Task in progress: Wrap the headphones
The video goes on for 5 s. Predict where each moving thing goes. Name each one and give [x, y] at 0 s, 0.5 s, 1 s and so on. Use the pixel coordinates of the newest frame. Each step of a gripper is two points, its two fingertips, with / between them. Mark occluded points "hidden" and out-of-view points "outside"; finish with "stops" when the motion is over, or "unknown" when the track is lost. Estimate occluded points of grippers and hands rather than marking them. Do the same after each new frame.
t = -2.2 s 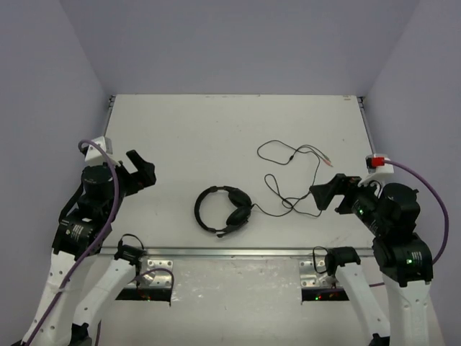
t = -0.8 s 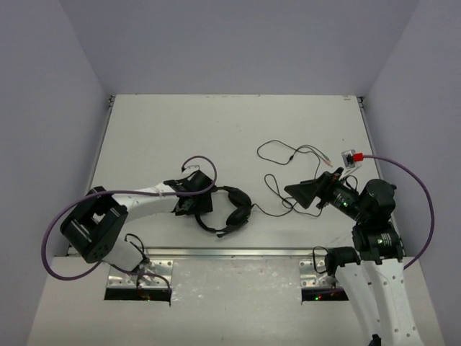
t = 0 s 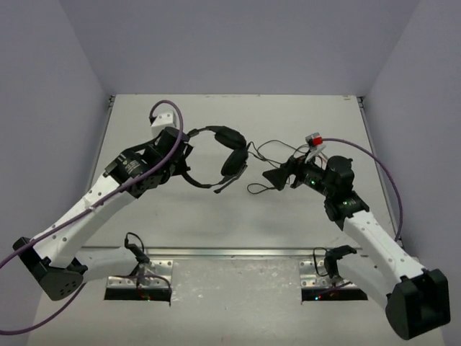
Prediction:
black headphones: [218, 156] [210, 124] [207, 103] [208, 85] [226, 101] [220, 88] [209, 69] [199, 73] [190, 78] [206, 117] [238, 159]
thin black headphone cable: [277, 163] [268, 159] [264, 153] [263, 149] [270, 153] [267, 152] [264, 151] [254, 162] [244, 173] [246, 180] [280, 174]
robot's left gripper: [181, 161]/[181, 161] [167, 129]/[167, 129] [143, 96]/[143, 96] [173, 95]/[173, 95] [186, 108]/[186, 108] [191, 117]/[191, 117] [181, 99]/[181, 99] [165, 87]/[165, 87] [146, 97]/[146, 97] [171, 130]/[171, 130] [205, 148]/[205, 148]
robot's right gripper: [264, 172]/[280, 164] [256, 151]/[265, 145] [276, 159]/[276, 158] [253, 164]/[268, 153] [254, 139]/[259, 132] [224, 136]/[226, 134] [206, 146]/[208, 144] [197, 168]/[197, 168] [190, 177]/[190, 176] [204, 155]/[204, 154] [261, 134]/[261, 133]

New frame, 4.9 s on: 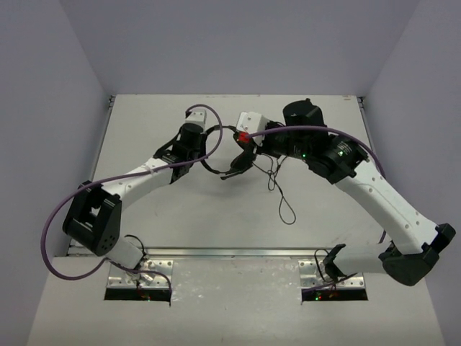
black headphones: [229, 150] [267, 183] [271, 178] [264, 164] [243, 96] [217, 35] [204, 35] [173, 54] [175, 81] [184, 98] [221, 77]
thin black headphone cable: [278, 177] [285, 163] [282, 154] [278, 152] [256, 136] [225, 121] [226, 132] [220, 150] [226, 159] [235, 180] [251, 166]
robot's left gripper: [201, 146]/[201, 146] [242, 169]/[242, 169] [243, 161]/[243, 161] [227, 149]/[227, 149] [198, 91]/[198, 91] [169, 49]/[169, 49] [161, 33]/[161, 33] [142, 76]/[142, 76] [147, 101]/[147, 101] [163, 110]/[163, 110] [190, 83]/[190, 83]
robot's right gripper: [253, 138]/[253, 138] [280, 114]/[281, 114] [286, 107]/[286, 106] [268, 114]/[269, 112] [225, 129]/[226, 126] [212, 168]/[213, 165] [233, 203]/[233, 203] [241, 214]/[241, 213] [251, 199]/[251, 198] [261, 209]/[261, 208] [246, 186]/[262, 171]

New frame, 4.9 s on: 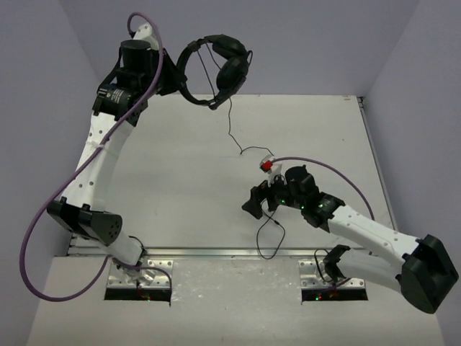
black headphones: [218, 68] [236, 112] [241, 122] [238, 118] [230, 84] [214, 63] [209, 69] [209, 91] [209, 104] [213, 106] [222, 127]
thin black headphone cable: [249, 162] [261, 181] [263, 185] [263, 184] [255, 175] [245, 174] [246, 179] [250, 182] [251, 184] [252, 189] [255, 186]
robot's left gripper: [183, 78]/[183, 78] [200, 107]/[200, 107] [203, 115]/[203, 115] [198, 111]/[198, 111] [189, 77]/[189, 77] [171, 44]/[171, 44] [169, 77]/[169, 77] [174, 102]/[174, 102] [171, 110]/[171, 110] [176, 110]/[176, 110] [183, 135]/[183, 135]
robot's right gripper: [242, 206]/[259, 190] [238, 150]/[251, 134] [237, 130]/[238, 130] [240, 130]/[241, 129] [226, 140]/[227, 138] [216, 173]/[216, 173] [223, 174]/[223, 173] [232, 158]/[233, 157] [236, 170]/[237, 169] [215, 165]/[215, 165] [226, 131]/[226, 130]

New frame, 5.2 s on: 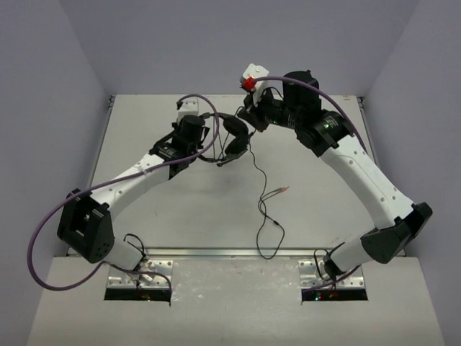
black headphones: [226, 138] [247, 146] [263, 157] [260, 156] [252, 128] [242, 85] [232, 44] [205, 70] [216, 130] [255, 170] [271, 176]
thin black headphone cable: [256, 183] [263, 177] [271, 179] [269, 181] [261, 175] [247, 151] [236, 139] [223, 149] [229, 162] [264, 159] [275, 159]
robot's left gripper: [191, 136]/[191, 136] [211, 138]/[211, 138] [230, 140]/[230, 140] [225, 140]/[225, 140] [198, 107]/[198, 107] [192, 80]/[192, 80] [177, 42]/[177, 42] [161, 68]/[161, 68] [182, 132]/[182, 132] [220, 156]/[220, 156] [240, 166]/[241, 166]
robot's right gripper: [238, 114]/[238, 113] [271, 100]/[272, 99] [273, 98]/[274, 97] [267, 107]/[267, 107] [252, 114]/[253, 111] [221, 134]/[221, 131] [214, 191]/[214, 191] [208, 196]/[209, 195] [218, 141]/[219, 140] [280, 105]/[280, 105] [288, 108]/[288, 108]

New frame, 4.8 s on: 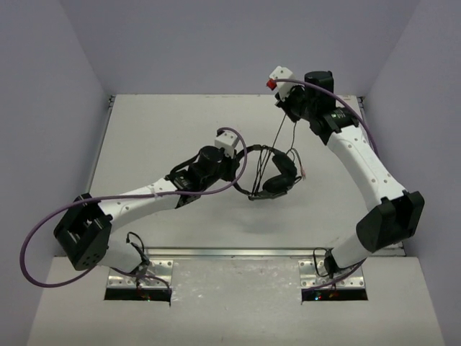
black headphones: [270, 173] [273, 179] [272, 184] [267, 184] [263, 177] [260, 169] [247, 101] [236, 52] [223, 67] [221, 116] [243, 169]
thin black headphone cable: [277, 156] [272, 162] [269, 165] [270, 165] [269, 160] [267, 155] [247, 115] [230, 115] [217, 115] [225, 149] [242, 172]
robot's left gripper: [237, 165]/[237, 165] [240, 170]/[241, 170] [242, 176]/[242, 176] [234, 175]/[235, 175] [216, 151]/[217, 151] [229, 153]/[229, 153] [204, 92]/[205, 92] [187, 56]/[188, 55] [179, 69]/[179, 69] [181, 112]/[181, 112] [211, 150]/[211, 150]
robot's right gripper: [285, 104]/[285, 103] [282, 112]/[282, 111] [271, 105]/[271, 105] [282, 112]/[282, 112] [282, 103]/[282, 103] [281, 103]/[281, 103] [252, 101]/[252, 101] [219, 176]/[220, 175] [214, 204]/[214, 203] [224, 183]/[224, 182] [247, 144]/[247, 143]

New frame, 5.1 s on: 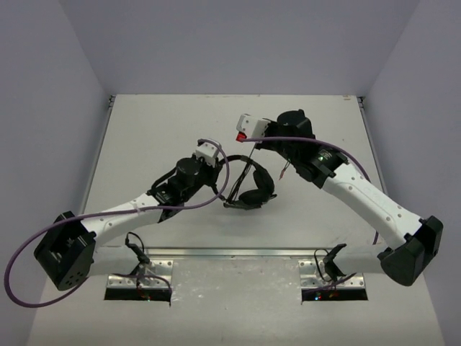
black headphones: [249, 184] [257, 189] [249, 168] [242, 120] [233, 79] [216, 88] [207, 111] [216, 132] [239, 157] [248, 174] [251, 178]
thin black headphone cable: [246, 178] [252, 179] [246, 161] [234, 127] [226, 105] [212, 114] [205, 128] [212, 141] [231, 158] [240, 171] [242, 173]
robot's left gripper: [220, 165]/[221, 165] [227, 169]/[227, 169] [218, 148]/[218, 148] [203, 123]/[203, 123] [187, 78]/[187, 78] [174, 87]/[174, 87] [166, 129]/[167, 129] [176, 136]/[176, 136] [207, 149]/[207, 149] [227, 162]/[227, 162] [221, 160]/[221, 160]
robot's right gripper: [267, 127]/[268, 126] [276, 135]/[276, 134] [253, 141]/[260, 131] [241, 145]/[241, 145] [232, 180]/[232, 179] [225, 185]/[226, 185] [219, 181]/[219, 180] [221, 160]/[221, 159] [230, 138]/[231, 138] [252, 138]/[253, 137] [258, 140]/[259, 138]

